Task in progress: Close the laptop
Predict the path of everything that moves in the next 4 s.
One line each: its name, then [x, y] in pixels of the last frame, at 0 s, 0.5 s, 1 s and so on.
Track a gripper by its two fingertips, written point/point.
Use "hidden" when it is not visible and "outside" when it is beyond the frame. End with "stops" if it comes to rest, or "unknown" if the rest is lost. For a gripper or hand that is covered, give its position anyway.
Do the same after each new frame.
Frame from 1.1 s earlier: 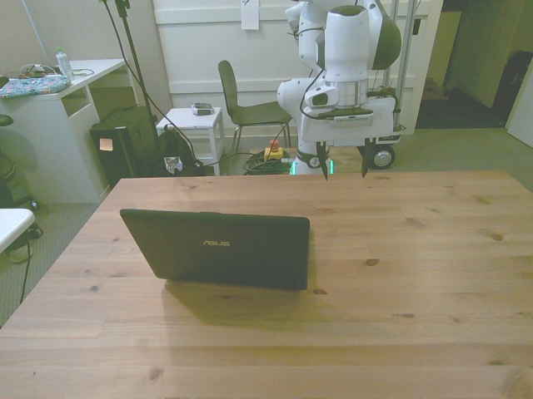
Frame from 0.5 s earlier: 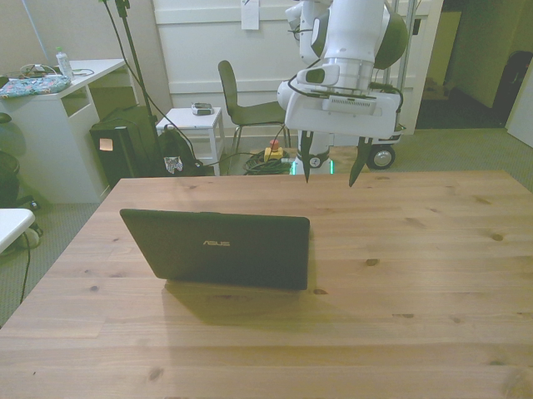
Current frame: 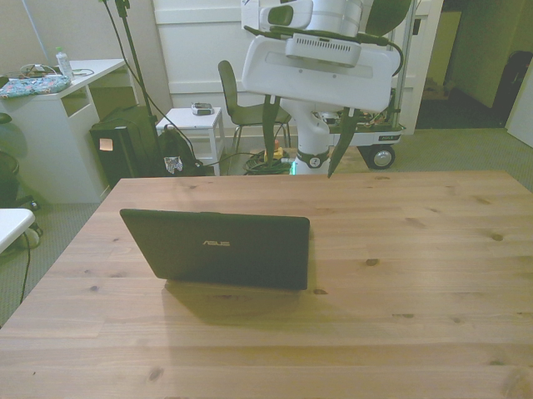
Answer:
black ASUS laptop: [224, 248] [224, 248] [224, 248] [224, 248] [225, 245] [226, 242] [229, 238] [234, 234] [238, 240]
gripper: [276, 164]/[329, 172] [226, 179]/[287, 189] [194, 222]/[250, 231] [189, 224]/[237, 233] [194, 225]/[222, 231] [227, 216]/[228, 216] [251, 209]/[252, 209] [259, 205]/[259, 205] [262, 215]/[262, 215]

